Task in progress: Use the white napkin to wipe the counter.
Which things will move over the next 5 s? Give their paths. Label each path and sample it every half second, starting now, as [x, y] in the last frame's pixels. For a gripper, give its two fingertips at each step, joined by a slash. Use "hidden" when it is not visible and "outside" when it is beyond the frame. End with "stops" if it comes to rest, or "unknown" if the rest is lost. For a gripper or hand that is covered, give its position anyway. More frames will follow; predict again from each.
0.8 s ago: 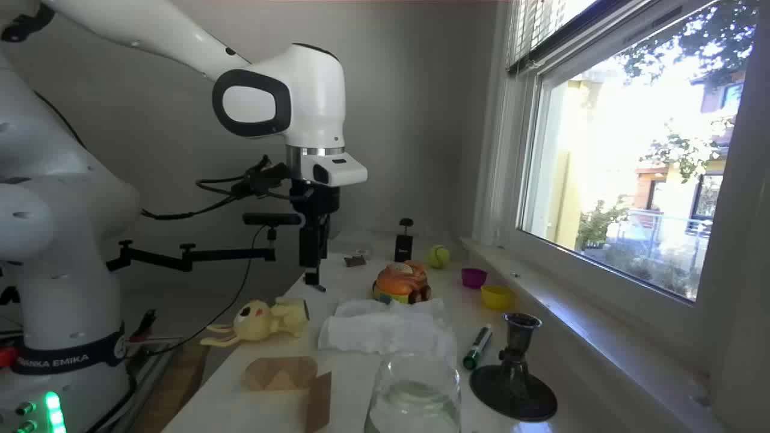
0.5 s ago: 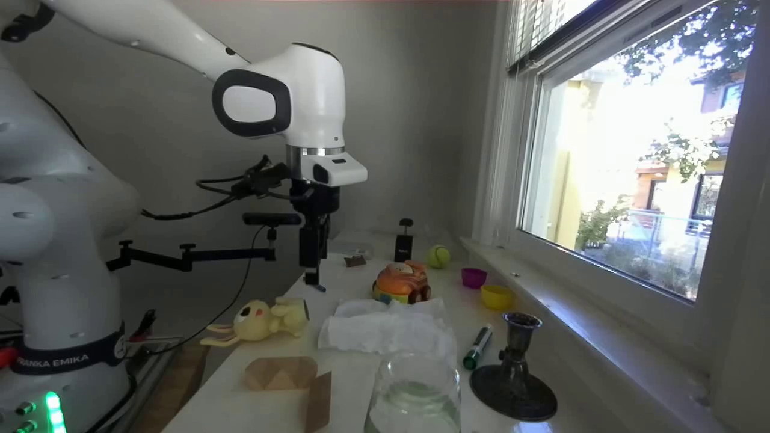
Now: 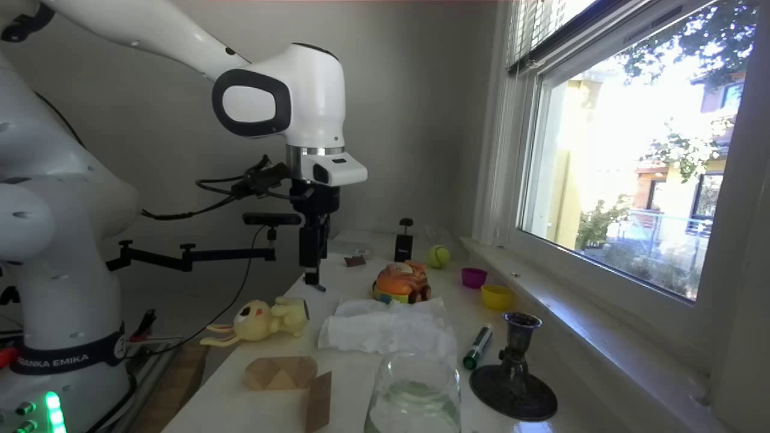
white napkin: [387, 328] [387, 328] [387, 328] [387, 328] [387, 328] [387, 328] [387, 328] [389, 328] [392, 328] [390, 341] [376, 368]
gripper: [312, 284]/[321, 260] [316, 288]/[325, 266] [321, 299]/[334, 276] [332, 330]/[347, 301] [347, 349]/[360, 318] [374, 336]/[381, 308] [376, 336]/[380, 309] [373, 342]/[376, 326] [376, 336]/[376, 335] [373, 345]/[373, 345] [352, 386]/[353, 386]

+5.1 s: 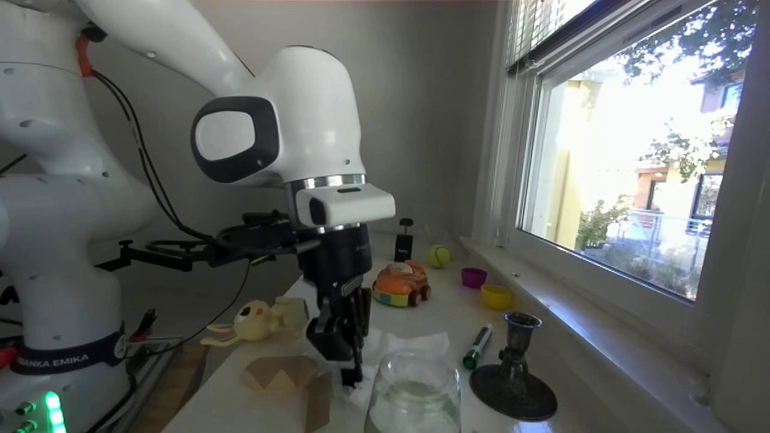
white napkin: [374, 372] [378, 364] [381, 357] [385, 349] [388, 337] [391, 326] [383, 348] [382, 349] [385, 332] [386, 325] [388, 326]
gripper: [352, 386]/[353, 386] [373, 347]/[373, 346] [375, 339]/[375, 339] [363, 367]/[364, 367] [372, 343]/[372, 343] [375, 330]/[375, 329] [365, 356]/[366, 355] [359, 366]/[360, 365] [369, 333]/[369, 333] stops

